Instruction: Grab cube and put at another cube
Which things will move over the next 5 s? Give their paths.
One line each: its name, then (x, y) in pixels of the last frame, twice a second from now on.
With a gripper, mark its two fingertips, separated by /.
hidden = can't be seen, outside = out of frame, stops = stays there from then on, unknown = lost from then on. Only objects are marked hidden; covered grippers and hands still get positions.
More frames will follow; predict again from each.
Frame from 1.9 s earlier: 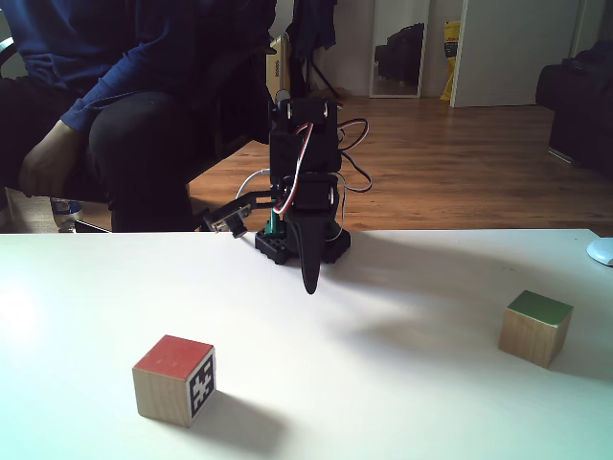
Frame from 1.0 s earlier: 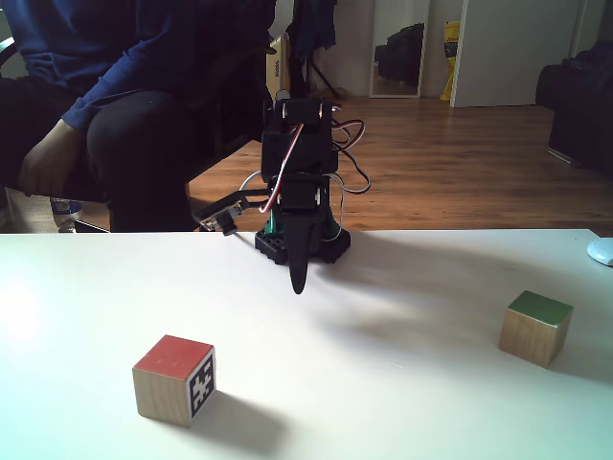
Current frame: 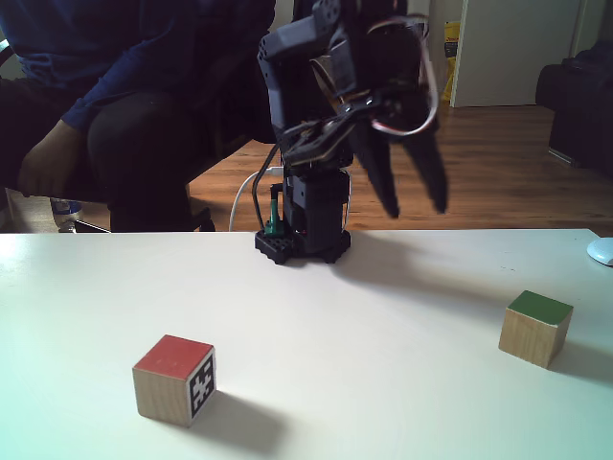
wooden cube with green top: (536, 328) (536, 328) (536, 328) (536, 328) (536, 328) (538, 329) (534, 329) (518, 317) (463, 260) (351, 248) (225, 246)
black robot gripper: (442, 213)/(395, 218) (485, 250)/(425, 244) (528, 287)/(455, 271) (561, 309)/(481, 287) (588, 324)/(505, 300) (589, 342)/(515, 318) (572, 350)/(512, 328) (545, 339)/(497, 319) (485, 281)/(443, 263) (358, 268)/(344, 251) (214, 267)/(234, 249)

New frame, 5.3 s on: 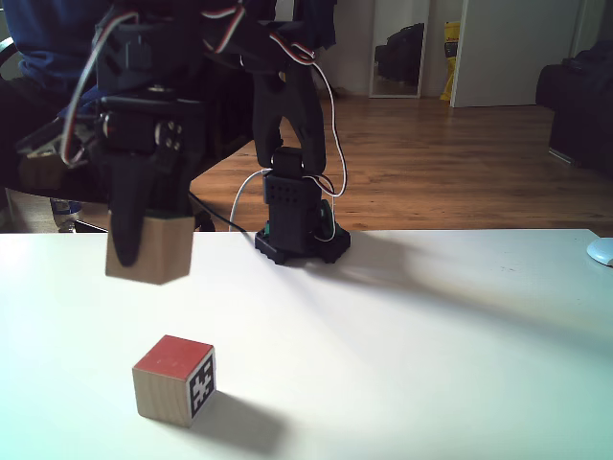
wooden cube with green top: (149, 244) (170, 280) (175, 304) (177, 316) (180, 325) stops
black robot gripper: (127, 266)/(168, 248) (150, 306)/(184, 282) (155, 333)/(187, 304) (159, 346)/(189, 315) (162, 352)/(193, 317) (185, 299)/(213, 272) (222, 204)/(241, 199) (261, 118)/(272, 133) (303, 160)/(304, 168) (311, 225)/(310, 226) (313, 283)/(312, 276)

